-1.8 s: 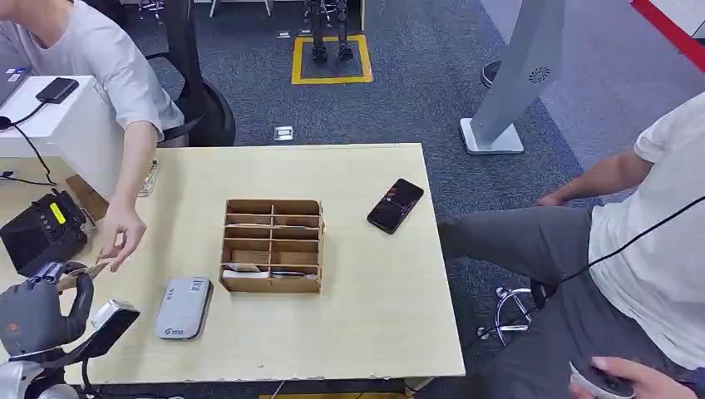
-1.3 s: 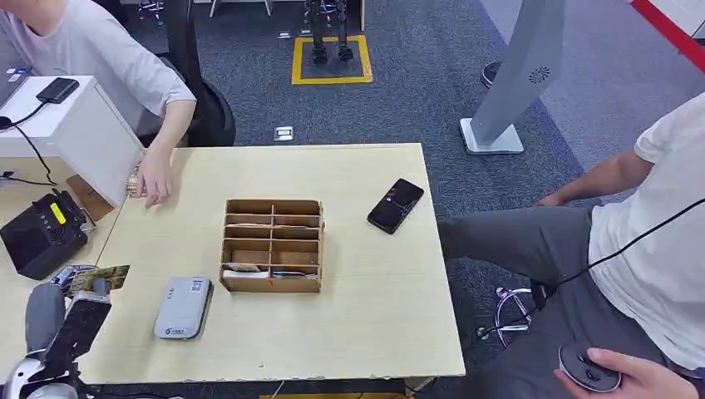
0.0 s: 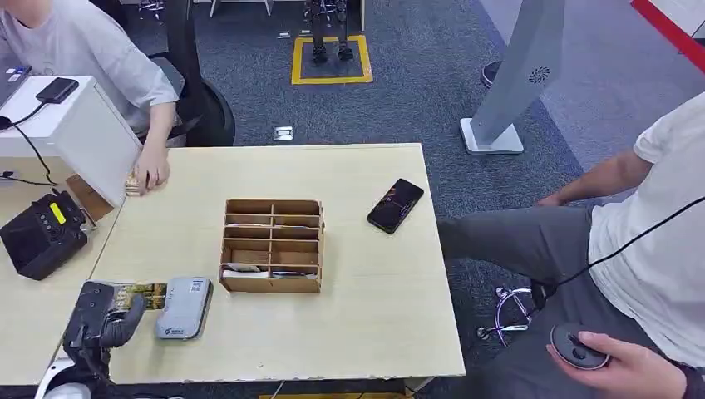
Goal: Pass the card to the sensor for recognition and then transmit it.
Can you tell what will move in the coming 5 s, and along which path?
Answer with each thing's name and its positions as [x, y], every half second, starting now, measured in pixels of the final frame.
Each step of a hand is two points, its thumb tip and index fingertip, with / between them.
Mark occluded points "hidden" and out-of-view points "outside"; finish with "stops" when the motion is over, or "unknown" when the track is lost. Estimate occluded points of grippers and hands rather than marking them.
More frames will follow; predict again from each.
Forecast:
gold patterned card: [140, 295] [143, 301] [148, 305] [157, 308] [170, 308] [174, 307] [131, 254] [86, 201] [89, 184] [103, 185] [120, 181]
white and black handheld device: [579, 346] [565, 338] [547, 336] [538, 339] [545, 340] [577, 327] [551, 292] [527, 268] [520, 264] [536, 280] [607, 261]
five-fingered robot hand: [139, 298]/[129, 288] [141, 301]/[131, 291] [145, 305]/[136, 295] [155, 307]/[146, 298] [169, 306]/[160, 300] [171, 305]/[163, 298] [129, 253]/[117, 247] [85, 202]/[74, 195] [90, 186]/[83, 176] [107, 189]/[95, 168] [151, 220]/[127, 175]
human hand on the left: [136, 179]/[142, 193] [131, 180]/[139, 191] [128, 183]/[137, 192] [124, 188]/[136, 195] [122, 187]/[134, 195] [120, 187]/[135, 194] [120, 178]/[130, 187] [108, 165]/[122, 181] [112, 166]/[114, 182] [127, 175]/[119, 188] [136, 170]/[133, 182]
human hand with wristwatch on the right: [579, 336]/[548, 347] [564, 328]/[536, 342] [545, 326]/[522, 342] [534, 327]/[515, 344] [543, 328]/[520, 346] [578, 310]/[542, 330] [544, 273]/[519, 297] [528, 253]/[499, 269] [530, 250]/[494, 264] [535, 263]/[507, 282] [605, 249]/[580, 258]

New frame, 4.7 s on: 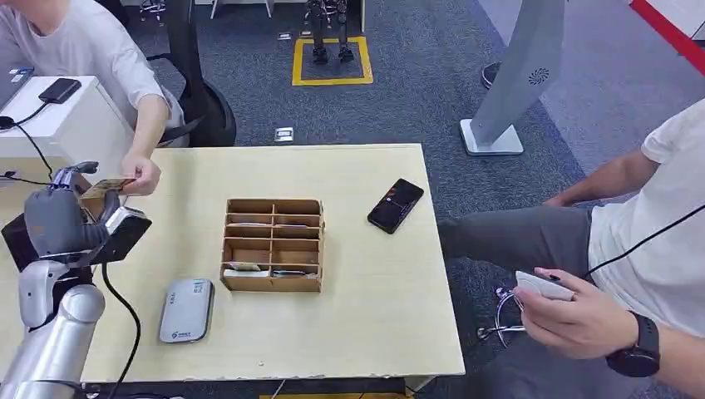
gold patterned card: [107, 187] [128, 177] [139, 177] stops
white and black handheld device: [545, 288] [648, 244] [667, 235] [640, 241] [620, 241] [610, 235] [613, 220] [615, 215] [614, 210] [598, 209] [582, 209]
five-fingered robot hand: [112, 193]/[96, 165] [176, 238]/[147, 181] [227, 289]/[200, 213] [236, 311]/[227, 237] [223, 310]/[234, 247] [218, 307]/[239, 248] [226, 302]/[240, 234] [225, 295]/[241, 227] [225, 290]/[244, 222] [230, 293]/[250, 226] [236, 294]/[257, 230]
human hand on the left: [131, 177]/[123, 191] [139, 166]/[140, 177] [141, 164]/[146, 174] [136, 170]/[143, 180] [130, 179]/[139, 186] [126, 189]/[137, 194] [125, 199]/[137, 203] stops
human hand with wristwatch on the right: [536, 270]/[514, 291] [651, 235]/[624, 237] [676, 229]/[642, 226] [650, 236]/[613, 235] [631, 239]/[592, 238] [620, 235]/[581, 235] [623, 223]/[585, 223] [627, 215]/[588, 216] [627, 208]/[588, 210] [612, 206]/[573, 209] [597, 204]/[558, 209]

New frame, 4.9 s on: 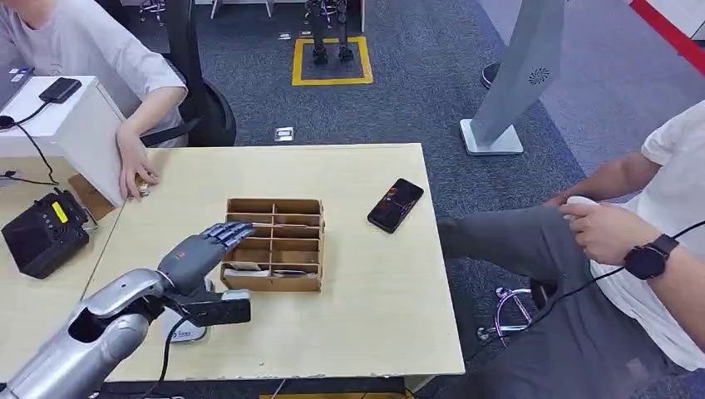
gold patterned card: [139, 182] [139, 182] [139, 182] [139, 181] [138, 178] [138, 178] [139, 183] [141, 187] [142, 186] [146, 178] [150, 170]
white and black handheld device: [585, 208] [573, 213] [570, 217] [572, 219] [571, 221] [572, 223] [573, 223] [575, 223] [627, 199] [633, 215] [639, 230]
five-fingered robot hand: [233, 294]/[254, 229] [245, 292]/[265, 229] [249, 287]/[270, 226] [250, 286]/[268, 225] [249, 284]/[266, 223] [249, 272]/[261, 231] [252, 258]/[258, 248] [246, 266]/[254, 250] [247, 263]/[257, 251] [225, 257]/[233, 219] [203, 251]/[210, 186]
human hand on the left: [125, 195]/[138, 199] [124, 194]/[136, 199] [122, 194]/[135, 199] [119, 189]/[133, 194] [116, 184]/[130, 189] [115, 182]/[131, 188] [118, 186]/[134, 194] [128, 195]/[139, 198] [132, 193]/[141, 198] [140, 178]/[148, 185] [147, 164]/[155, 172]
human hand with wristwatch on the right: [599, 204]/[561, 208] [587, 207]/[550, 213] [584, 212]/[547, 217] [586, 213]/[548, 219] [586, 216]/[549, 223] [587, 218]/[551, 226] [589, 218]/[553, 226] [592, 218]/[555, 226] [643, 197]/[597, 198] [648, 212]/[603, 214] [653, 226]/[608, 230]

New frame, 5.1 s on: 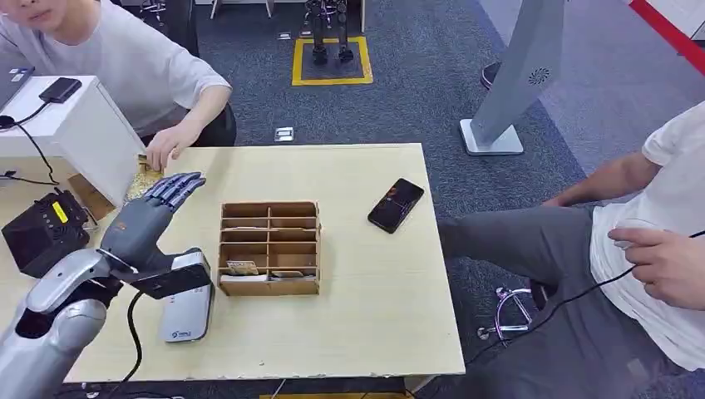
gold patterned card: [151, 169] [237, 207] [243, 228] stops
white and black handheld device: [640, 233] [645, 224] [637, 216] [631, 219] [626, 221] [622, 222] [619, 222] stops
five-fingered robot hand: [198, 250]/[205, 180] [164, 269]/[185, 202] [173, 289]/[201, 218] [185, 289]/[212, 221] [198, 289]/[224, 223] [205, 294]/[231, 230] [210, 300]/[237, 236] [211, 301]/[237, 238] stops
human hand on the left: [149, 161]/[156, 170] [228, 201]/[243, 205] [236, 231]/[252, 233] [234, 211]/[250, 215] [232, 191]/[247, 196] [215, 196]/[227, 202] [188, 215]/[197, 222] [174, 249]/[188, 253] [197, 266]/[216, 261] [213, 281]/[236, 267] [204, 286]/[225, 266]
human hand with wristwatch on the right: [654, 229]/[609, 234] [662, 223]/[618, 224] [653, 214]/[610, 216] [648, 216]/[605, 218] [642, 218]/[599, 220] [639, 219]/[597, 222] [636, 221]/[594, 224] stops

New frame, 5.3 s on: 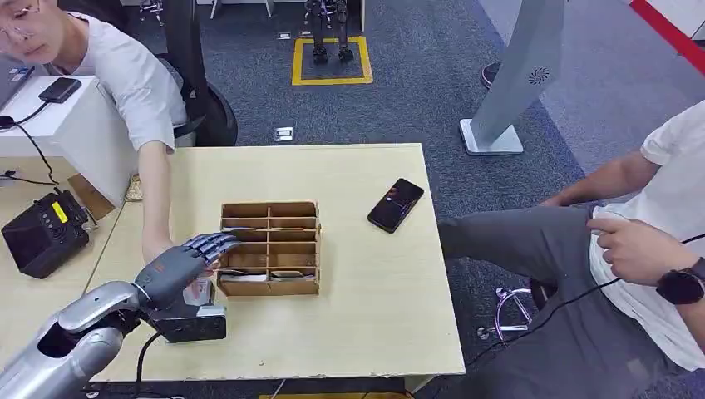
white and black handheld device: [613, 222] [613, 222] [610, 222] [604, 224] [597, 226] [593, 226] [591, 227] [585, 230] stops
five-fingered robot hand: [215, 305]/[239, 242] [217, 306]/[241, 242] [220, 306]/[243, 242] [223, 305]/[245, 242] [227, 303]/[248, 241] [232, 302]/[252, 241] [235, 301]/[254, 240] [236, 298]/[255, 236] [236, 294]/[255, 231] [236, 289]/[252, 225] [239, 286]/[252, 230]
human hand on the left: [198, 289]/[219, 266] [165, 260]/[179, 257] [223, 203]/[238, 210] [244, 195]/[263, 200] [248, 200]/[270, 202] [239, 206]/[264, 205] [233, 207]/[259, 206] [231, 208]/[253, 207] [229, 209]/[248, 209] stops
human hand with wristwatch on the right: [630, 220]/[587, 224] [630, 220]/[587, 224] [627, 220]/[584, 223] [620, 220]/[578, 224] [612, 220]/[571, 227] [609, 221]/[567, 227] [606, 221]/[565, 228] [602, 224]/[560, 231] [598, 229]/[555, 235] stops

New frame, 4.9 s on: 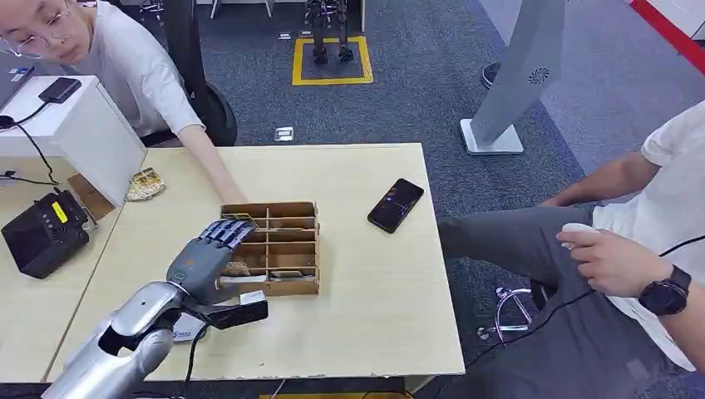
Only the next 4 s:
gold patterned card: [240, 223] [239, 229] [238, 235] [238, 237] [238, 239] hidden hidden hidden hidden
gold patterned card: [233, 270] [232, 272] [230, 274] [230, 275] [230, 277] [216, 261] [202, 245] [171, 211] [130, 167]
wooden compartment organizer: [269, 249] [267, 250] [266, 251] [266, 253] [268, 255] [273, 262] [279, 270] stops
white and black handheld device: [582, 235] [583, 233] [584, 232] [591, 229] [599, 226] [621, 223] [643, 220] [628, 228] [587, 244]
five-fingered robot hand: [239, 288]/[253, 227] [238, 278]/[248, 240] [236, 268]/[242, 253] [237, 266]/[242, 257] [239, 267]/[243, 258] [220, 247]/[227, 240] [200, 226]/[210, 223] [166, 192]/[177, 188] [121, 149]/[132, 141]
human hand on the left: [228, 209]/[247, 211] [229, 211]/[248, 212] [229, 212]/[249, 214] [230, 214]/[249, 215] [230, 215]/[250, 216] [232, 225]/[252, 225] [233, 234]/[254, 233] [203, 209]/[215, 212] [152, 160]/[150, 170]
human hand with wristwatch on the right: [599, 230]/[556, 236] [601, 230]/[559, 235] [602, 229]/[562, 235] [610, 227]/[569, 233] [619, 224]/[576, 230] [646, 221]/[595, 228] [672, 219]/[615, 226] [654, 223]/[599, 234] [605, 231]/[560, 250]

